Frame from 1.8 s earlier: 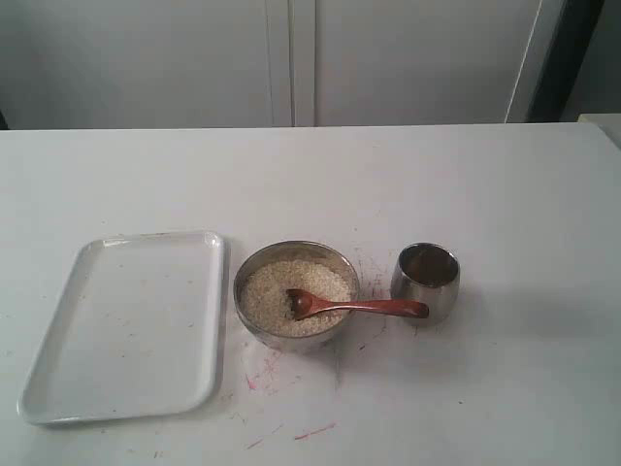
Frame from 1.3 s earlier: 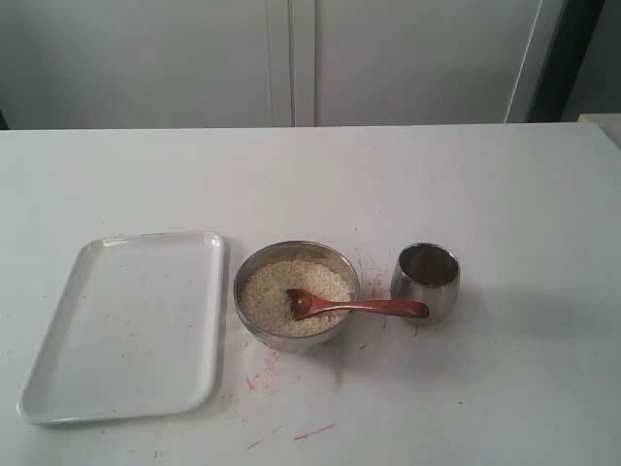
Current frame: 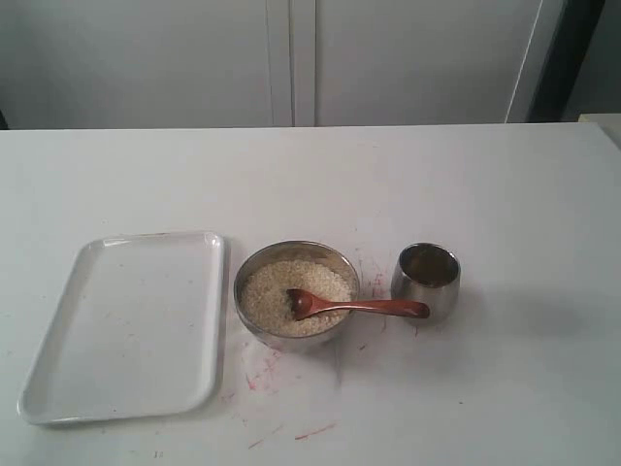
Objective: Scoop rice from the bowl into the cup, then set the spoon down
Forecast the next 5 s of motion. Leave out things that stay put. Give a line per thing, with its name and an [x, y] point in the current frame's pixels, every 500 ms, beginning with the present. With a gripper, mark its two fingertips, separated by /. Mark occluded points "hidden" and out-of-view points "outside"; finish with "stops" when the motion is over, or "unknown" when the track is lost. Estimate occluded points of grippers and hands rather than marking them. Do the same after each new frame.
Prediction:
robot's right gripper: outside [558, 297]/outside [526, 271]/[600, 281] [406, 295]/[458, 261] [360, 353]/[395, 284] [390, 354]/[409, 290] [393, 340]/[410, 278] [385, 344]/[412, 291] [375, 342]/[400, 297] [383, 342]/[405, 302] [386, 337]/[404, 307]

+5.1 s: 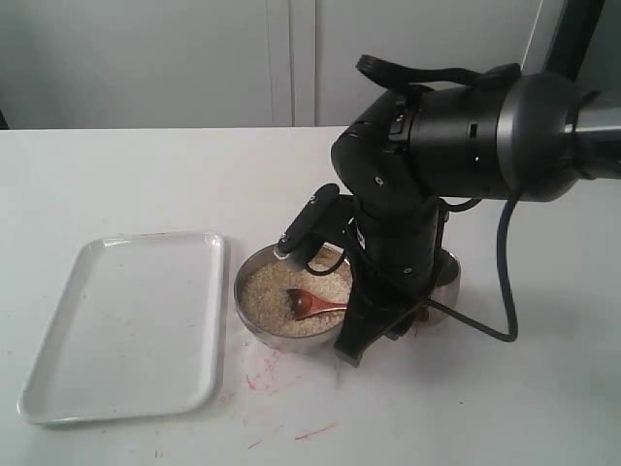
brown wooden spoon: [357, 306] [357, 306] [357, 304] [357, 303] [361, 301] [364, 288] [367, 274] hidden hidden [330, 311] [333, 313]
robot's right gripper: [386, 336]/[404, 308] [377, 330]/[394, 302] [375, 329]/[390, 306] [378, 325]/[387, 310] [387, 332]/[397, 317] [390, 313]/[401, 298] [377, 311]/[385, 294] [384, 288]/[386, 269] [383, 297]/[386, 278] [376, 323]/[380, 304] [358, 339]/[366, 321]

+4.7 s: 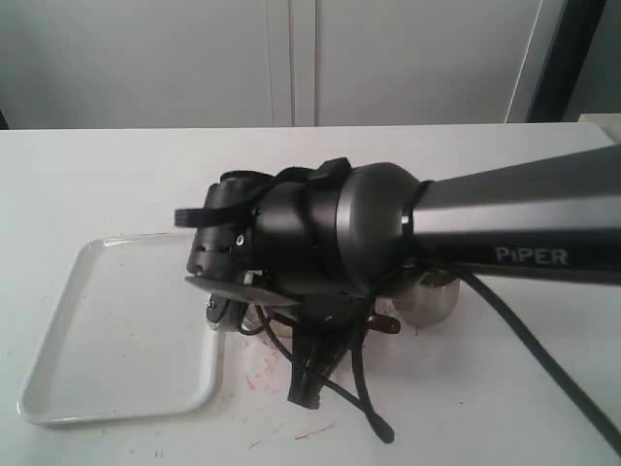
brown wooden spoon: [330, 311] [335, 314] [335, 320] [333, 319] [361, 292] [404, 281] [448, 285] [493, 290] [495, 285] [497, 284] [505, 288]
robot's right gripper: [360, 333]/[365, 314] [365, 337]/[375, 321] [349, 348]/[361, 334] [357, 354]/[369, 341] [372, 337]/[385, 324] [448, 299]/[464, 288] [499, 336]/[516, 327] [511, 324]/[527, 316] [512, 319]/[528, 310] [515, 317]/[531, 308] [523, 321]/[539, 311]

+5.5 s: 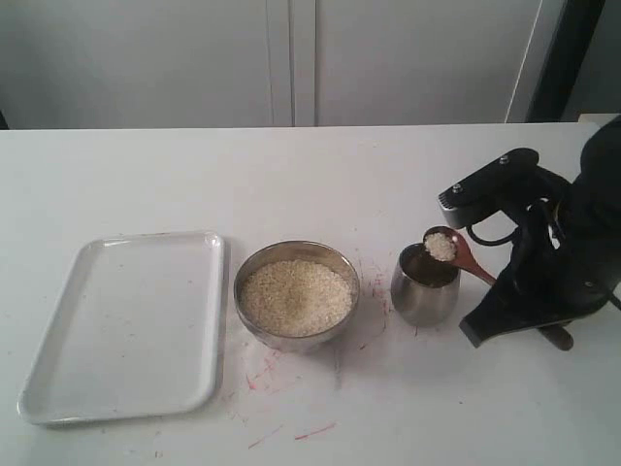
brown wooden spoon: [499, 288] [502, 291] [509, 289] [508, 289] [509, 290] [510, 290] hidden [481, 309] [425, 319] [379, 275] [230, 236]
robot's right gripper: [516, 320]/[532, 310] [524, 321]/[539, 309] [530, 319]/[544, 305] [530, 319]/[543, 304] [533, 314]/[546, 298] [540, 313]/[551, 295] [529, 311]/[541, 294] [492, 340]/[510, 329] [433, 356]/[453, 350] [382, 309]/[403, 306] [226, 271]/[247, 269]

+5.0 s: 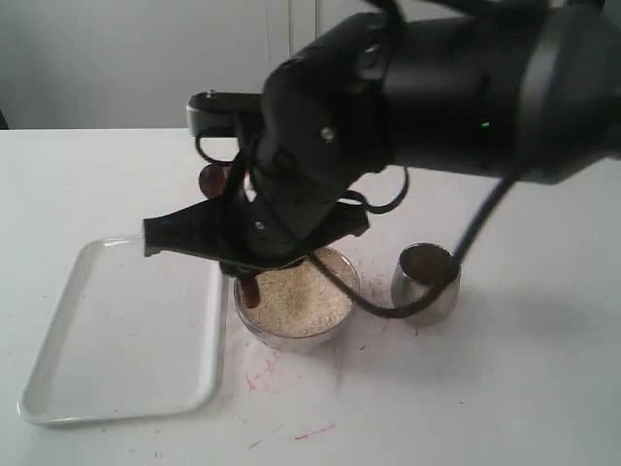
brown wooden spoon: [230, 236] [129, 257] [132, 299] [135, 313] stops
robot's right gripper: [226, 271]/[247, 269] [126, 288]/[147, 286] [123, 332]/[142, 330] [132, 341]/[149, 340] [127, 338]/[145, 338] [124, 339]/[143, 338] [120, 339]/[147, 338] [112, 300]/[142, 296] [181, 213]/[209, 203] [367, 131]/[396, 120] [613, 96]/outside

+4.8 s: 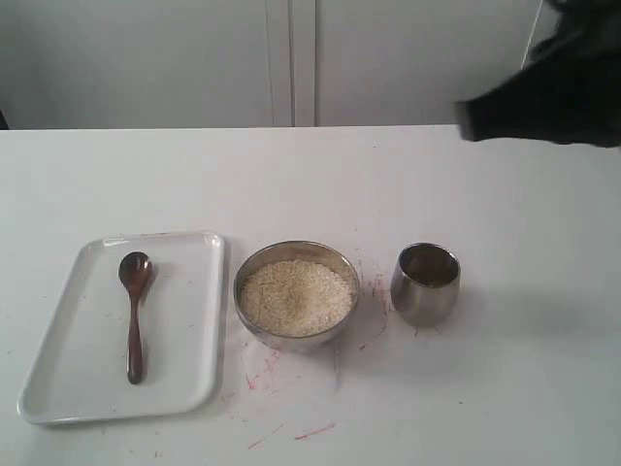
robot's right gripper: [527, 91]/[567, 81] outside outside outside outside outside outside outside outside outside outside

